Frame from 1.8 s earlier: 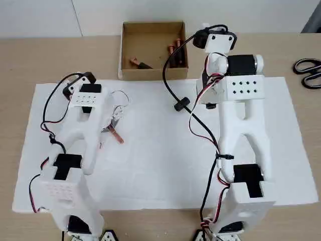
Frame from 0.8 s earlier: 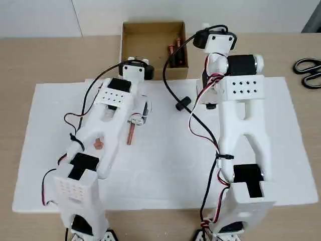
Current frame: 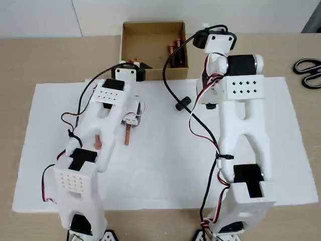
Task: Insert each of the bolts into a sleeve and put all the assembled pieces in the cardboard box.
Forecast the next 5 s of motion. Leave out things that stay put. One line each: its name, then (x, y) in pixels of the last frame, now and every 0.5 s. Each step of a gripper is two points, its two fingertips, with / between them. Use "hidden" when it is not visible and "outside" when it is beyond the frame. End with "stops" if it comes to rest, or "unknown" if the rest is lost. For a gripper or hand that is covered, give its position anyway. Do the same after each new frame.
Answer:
copper bolt: (128, 129) (127, 127) (120, 105) (130, 92) (139, 97) (146, 100) (153, 102) (158, 108) (159, 114) (159, 119) (159, 124)
black sleeve: (211, 102) (211, 107) (214, 84) (205, 111) (181, 128) (169, 134) (167, 136) (165, 138) stops
left gripper: (125, 124)/(133, 126) (125, 122)/(132, 124) (118, 95)/(126, 97) (126, 86)/(136, 88) (134, 92)/(144, 93) (142, 95)/(152, 95) (148, 97)/(159, 97) (154, 102)/(164, 102) (155, 108)/(165, 108) (154, 114)/(165, 115) (155, 119)/(165, 120)
right gripper: (206, 102)/(217, 102) (205, 106)/(216, 106) (207, 86)/(221, 85) (197, 116)/(211, 113) (174, 131)/(187, 127) (162, 136)/(174, 132) (160, 138)/(172, 132) (159, 142)/(169, 133) stops

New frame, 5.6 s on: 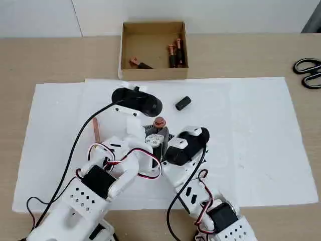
copper bolt: (160, 130) (162, 133) (162, 137) (164, 139) hidden (174, 54) (166, 41) hidden hidden hidden hidden
black sleeve: (164, 140) (164, 138) (164, 140) (165, 142) hidden (175, 59) (166, 45) hidden hidden hidden hidden
left gripper: (155, 126)/(166, 127) (153, 122)/(176, 128) (139, 107)/(164, 110) (84, 101)/(109, 95) (63, 119)/(89, 117) (67, 124)/(92, 122) (67, 125)/(92, 122) (68, 126)/(92, 124) stops
right gripper: (157, 142)/(170, 135) (157, 141)/(169, 134) (156, 140)/(169, 134) (157, 141)/(170, 136) (183, 126)/(195, 122) (169, 63)/(180, 60) (160, 50)/(171, 47) (158, 57)/(169, 55) (157, 61)/(169, 58) (157, 56)/(172, 53) (166, 55)/(182, 53)

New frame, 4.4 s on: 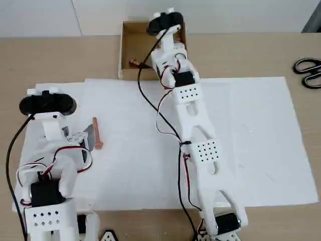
black sleeve: hidden (183, 103) (183, 103) (183, 103) (183, 103) (183, 103) (183, 103) (183, 103) (183, 103) (183, 103) (192, 107)
left gripper: (68, 127)/(92, 124) (68, 127)/(92, 125) (70, 133)/(95, 131) (73, 133)/(98, 131) (76, 133)/(101, 132) (79, 133)/(103, 132) stops
right gripper: (156, 57)/(171, 54) (160, 51)/(177, 48) (188, 71)/(205, 73) (188, 78)/(205, 81) (188, 84)/(205, 90) (188, 91)/(205, 98) (184, 95)/(200, 103) (178, 97)/(193, 108) (178, 95)/(190, 106) (182, 97)/(189, 107) (189, 101)/(198, 108)

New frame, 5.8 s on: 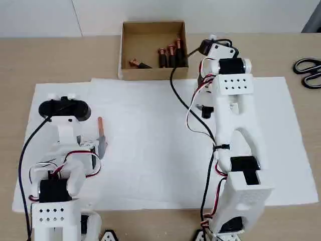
copper bolt: (102, 133) (102, 133) (102, 133) (102, 133) (102, 133) (102, 133) (97, 133) (101, 123) (106, 112) (116, 114) (126, 114)
black sleeve: (207, 112) (207, 120) (207, 128) (209, 128) (212, 116) (214, 121) stops
left gripper: (80, 136)/(104, 135) (80, 136)/(104, 135) (80, 136)/(104, 135) (79, 134)/(103, 134) (76, 131)/(101, 131) (84, 135)/(106, 134) (90, 139)/(102, 138) (96, 129)/(105, 130) (99, 115)/(106, 119) (108, 113)/(111, 120) (117, 111)/(118, 118)
right gripper: (200, 107)/(213, 110) (201, 116)/(213, 117) (201, 125)/(213, 125) (203, 126)/(215, 125) (206, 116)/(218, 114) (208, 121)/(219, 119) stops

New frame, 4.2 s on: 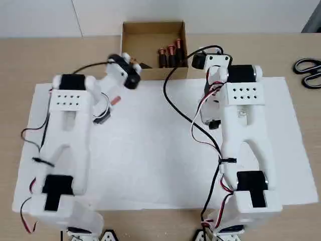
copper bolt: (107, 107) (121, 119) (127, 112) (129, 118) (129, 118) (129, 117) (128, 115) (123, 114) (118, 100) (129, 93) (138, 91)
black sleeve: (214, 123) (214, 123) (214, 123) (214, 127) (214, 127) (214, 127) (214, 127) (214, 127) (214, 127) (227, 115) (223, 118)
left gripper: (99, 109)/(105, 115) (113, 116)/(114, 124) (118, 109)/(119, 117) (115, 108)/(117, 118) (94, 90)/(105, 87) (110, 112)/(123, 99) (115, 119)/(122, 109) (113, 113)/(120, 106) (114, 91)/(122, 91) (125, 83)/(133, 84) (133, 79)/(143, 80)
right gripper: (208, 123)/(220, 120) (208, 123)/(220, 120) (208, 123)/(220, 121) (208, 127)/(220, 125) (208, 127)/(220, 125) (208, 127)/(220, 125) (208, 127)/(220, 125) (208, 127)/(220, 125) (208, 127)/(220, 125) (219, 118)/(234, 116) (215, 122)/(230, 119)

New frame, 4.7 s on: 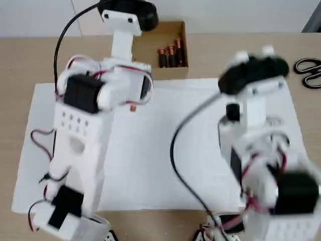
copper bolt: (133, 92) (142, 90) (150, 88) (153, 77) (150, 79) (155, 93) (164, 106) (170, 113) (169, 117) (168, 123) (167, 129)
black sleeve: (233, 113) (214, 121) (195, 129) (182, 134) (179, 134) (174, 136) (169, 138) (169, 139) (169, 139) hidden hidden
left gripper: (129, 81)/(138, 82) (137, 77)/(146, 78) (144, 73)/(154, 74) (144, 61)/(156, 60) (142, 65)/(155, 63) (148, 82)/(161, 82) (158, 97)/(170, 98) (166, 104)/(178, 106) (164, 112)/(175, 112) (163, 118)/(174, 119) (162, 124)/(173, 125)
right gripper: (224, 118)/(241, 116) (206, 125)/(221, 123) (189, 131)/(202, 129) (176, 136)/(188, 133) (172, 136)/(185, 133) (168, 138)/(180, 134) (163, 141)/(175, 136) stops

